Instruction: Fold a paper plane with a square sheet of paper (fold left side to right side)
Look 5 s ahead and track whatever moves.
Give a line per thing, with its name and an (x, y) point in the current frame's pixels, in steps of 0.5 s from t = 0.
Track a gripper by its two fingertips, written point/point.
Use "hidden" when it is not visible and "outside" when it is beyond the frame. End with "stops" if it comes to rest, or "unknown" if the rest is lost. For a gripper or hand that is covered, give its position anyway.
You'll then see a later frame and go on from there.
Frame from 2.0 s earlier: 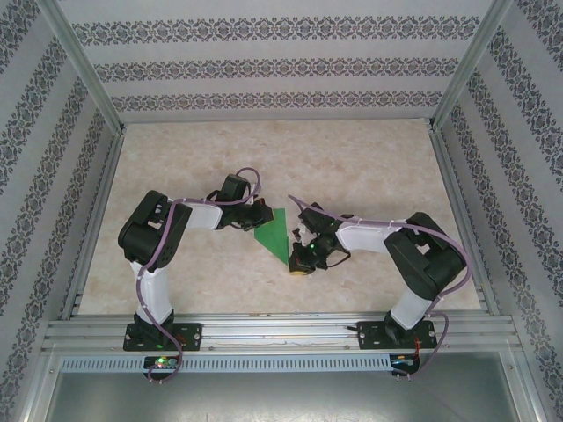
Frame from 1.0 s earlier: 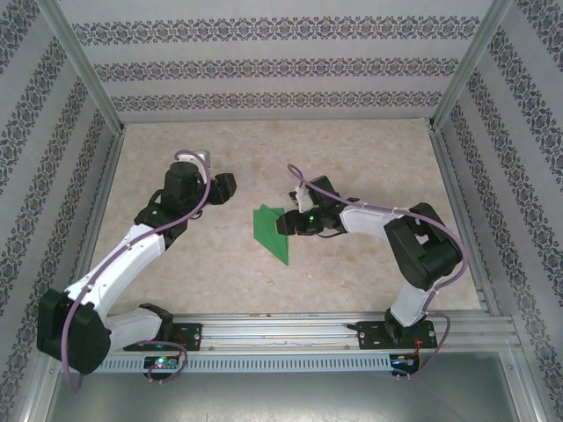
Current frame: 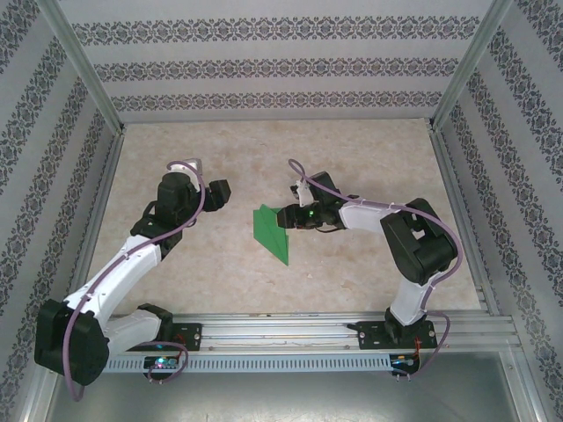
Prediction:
green folded paper: (273, 231) (273, 231) (282, 200) (287, 174) (275, 170) (273, 169) (277, 164) (281, 163) stops
robot's left gripper: (205, 186)/(225, 184) (207, 186)/(227, 184) (220, 187)/(235, 185) (256, 164)/(261, 163) (270, 162)/(273, 162) (274, 162)/(275, 162) (274, 160)/(274, 160) (277, 159)/(277, 159) (281, 160)/(281, 160) stops
robot's right gripper: (277, 222)/(288, 222) (276, 228)/(283, 229) (281, 215)/(281, 215) (293, 168)/(293, 168) (288, 168)/(288, 168) (284, 168)/(284, 168) (291, 163)/(293, 163) (296, 184)/(304, 187) (286, 180)/(291, 182) (288, 175)/(290, 176) (290, 175)/(290, 175)

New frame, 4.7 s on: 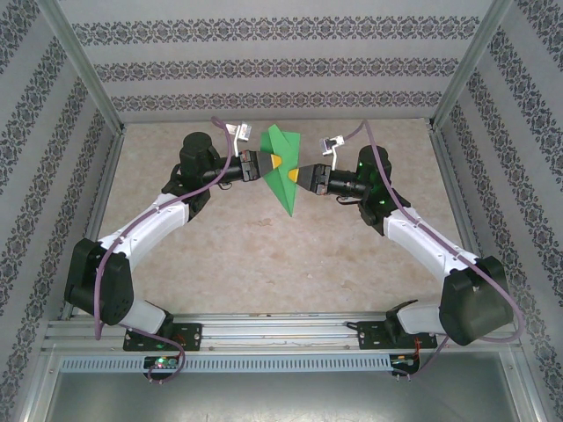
green folded paper: (281, 164) (283, 165) (300, 164) (306, 188) (310, 207) (310, 214) (310, 214) (310, 214) (307, 216) (288, 215) (288, 225)
robot's left gripper: (281, 161)/(281, 161) (272, 161)/(277, 162) (214, 147)/(237, 151) (181, 153)/(211, 153) (184, 160)/(213, 160) (205, 168)/(229, 167) (254, 198)/(269, 193) (290, 210)/(299, 205) (298, 207)/(298, 207) (279, 205)/(279, 205) (280, 215)/(280, 215)
robot's right gripper: (289, 175)/(290, 175) (291, 176)/(291, 176) (305, 175)/(305, 175) (317, 199)/(317, 199) (308, 217)/(312, 214) (303, 210)/(322, 208) (327, 201)/(353, 209) (341, 196)/(362, 212) (339, 199)/(357, 213) (314, 211)/(329, 218) (292, 212)/(301, 215)

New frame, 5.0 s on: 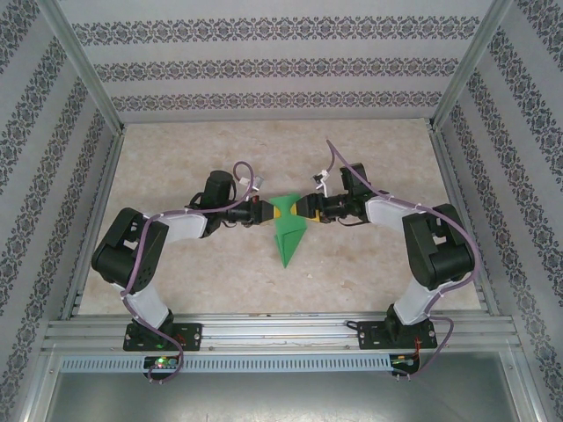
green folded paper: (288, 225) (289, 229) (289, 232) (294, 235) (295, 234) (295, 234) (295, 234) (298, 236) (299, 236) (301, 234) (301, 228)
robot's left gripper: (280, 215)/(280, 215) (278, 219)/(278, 219) (273, 223)/(278, 221) (272, 221)/(283, 226) (292, 248)/(304, 259) (290, 248)/(300, 258) (292, 248)/(297, 254) (295, 254)/(296, 254) (296, 254)/(296, 254) (299, 249)/(299, 249) (301, 241)/(301, 241)
robot's right gripper: (292, 211)/(301, 215) (293, 208)/(298, 210) (296, 209)/(296, 209) (305, 212)/(305, 212) (307, 214)/(307, 214) (308, 215)/(308, 215) (308, 216)/(308, 216) (310, 217)/(313, 218) (337, 205)/(345, 211) (328, 217)/(338, 224) (314, 223)/(323, 228)

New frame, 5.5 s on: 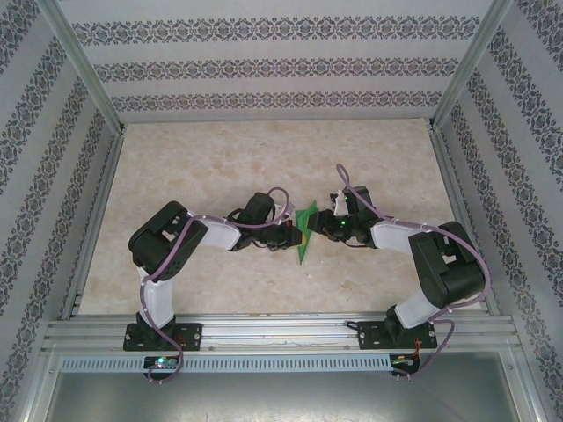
robot's left gripper: (305, 242)/(305, 242) (305, 241)/(305, 241) (305, 240)/(305, 240) (305, 241)/(305, 241) (305, 241)/(305, 241) (305, 240)/(305, 240) (304, 241)/(304, 241) (295, 238)/(300, 235) (295, 232)/(299, 229) stops

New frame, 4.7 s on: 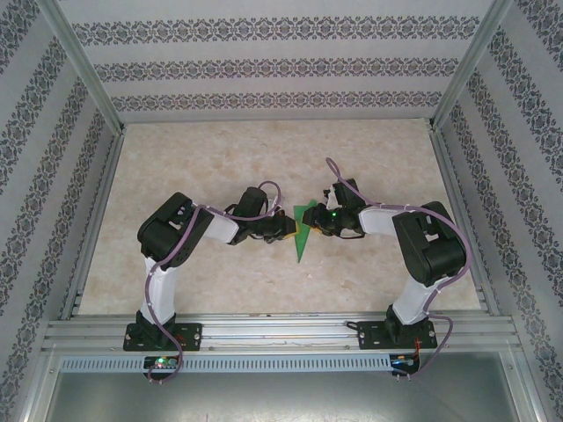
robot's left gripper: (298, 231)/(299, 231) (299, 231)/(299, 231) (298, 231)/(299, 231) (298, 231)/(298, 231) (298, 231)/(298, 231) (298, 231)/(298, 231) (288, 229)/(292, 227) (302, 228)/(302, 228) (307, 238)/(307, 238) (305, 242)/(305, 242) (304, 244)/(304, 244)

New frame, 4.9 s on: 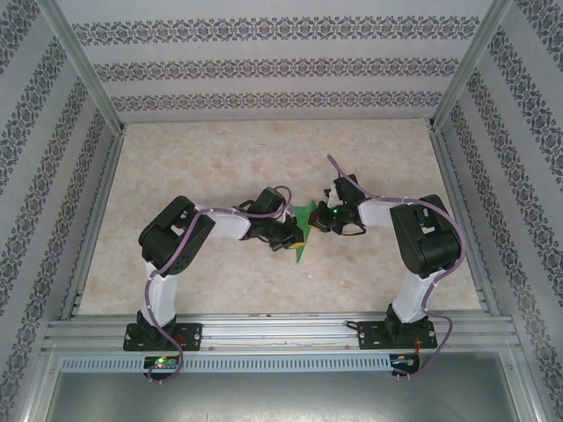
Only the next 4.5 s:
robot's right gripper: (308, 225)/(308, 225) (306, 217)/(306, 217) (307, 221)/(307, 221) (313, 214)/(313, 214) (318, 208)/(318, 208) (327, 199)/(327, 199) (332, 199)/(332, 199) (317, 213)/(317, 213) (303, 227)/(303, 227) (302, 232)/(302, 232)

